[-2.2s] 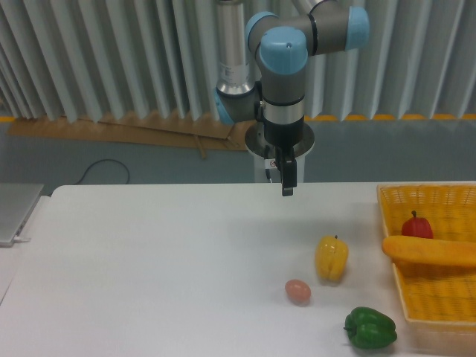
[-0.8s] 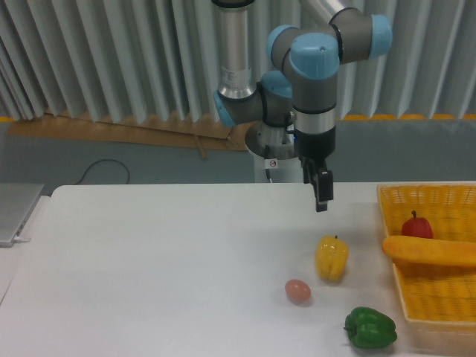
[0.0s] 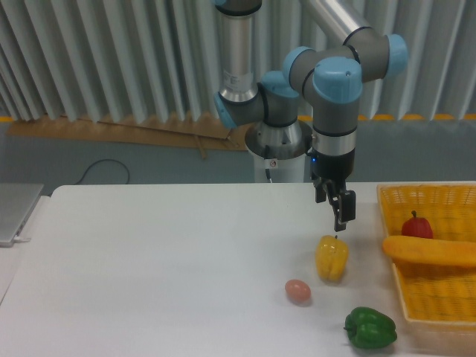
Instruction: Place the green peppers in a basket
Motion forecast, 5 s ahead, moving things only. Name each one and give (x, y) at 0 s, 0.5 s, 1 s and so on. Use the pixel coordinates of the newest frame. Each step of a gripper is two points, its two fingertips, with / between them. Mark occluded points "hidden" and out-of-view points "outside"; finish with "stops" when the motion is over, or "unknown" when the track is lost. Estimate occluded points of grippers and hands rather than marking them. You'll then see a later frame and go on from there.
gripper: (337, 230)/(318, 204) (350, 231)/(336, 203) (363, 240)/(347, 213) (365, 269)/(349, 238) (358, 288)/(343, 257) (366, 305)/(349, 273) (385, 317)/(366, 285) (377, 323)/(360, 290) (377, 334)/(360, 300) (383, 339)/(364, 305) (389, 344)/(370, 309)

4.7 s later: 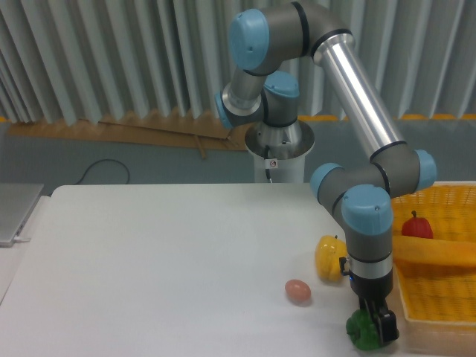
green bell pepper: (370, 329) (371, 331) (370, 331) (370, 331) (367, 329) (361, 297) (356, 266) (368, 257) (380, 249) (393, 241) (407, 236)
gripper: (384, 342)/(366, 308) (390, 344)/(371, 309) (393, 349)/(374, 315) (389, 348)/(371, 317) (383, 343)/(371, 323) (380, 323)/(369, 304) (369, 277)/(357, 259) (378, 275)/(368, 256) (392, 258)/(383, 239) (404, 256)/(394, 237) (417, 254)/(408, 236)

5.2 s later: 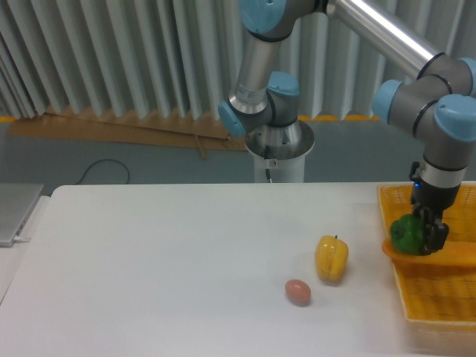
green bell pepper: (412, 234) (420, 230) (428, 225) (439, 219) (454, 211) (461, 212) (449, 225) (438, 212) (444, 213) stops
gripper: (422, 250)/(416, 232) (433, 247)/(427, 229) (437, 244)/(434, 228) (450, 229)/(445, 212) (461, 225)/(455, 211) (473, 220)/(467, 207) outside/(466, 204) (468, 240)/(452, 213) (423, 247)/(406, 219) (383, 243)/(367, 215) (342, 218)/(330, 189)

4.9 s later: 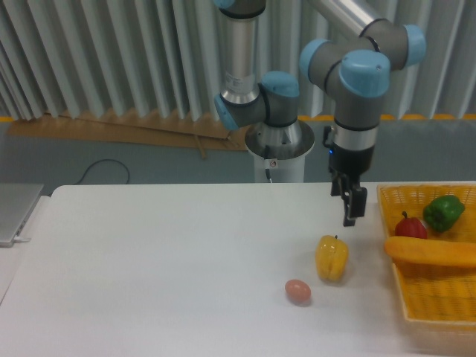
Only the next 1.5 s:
gripper: (348, 227)/(336, 199) (319, 203)/(309, 175) (297, 195)/(288, 167) (287, 175)/(279, 148)

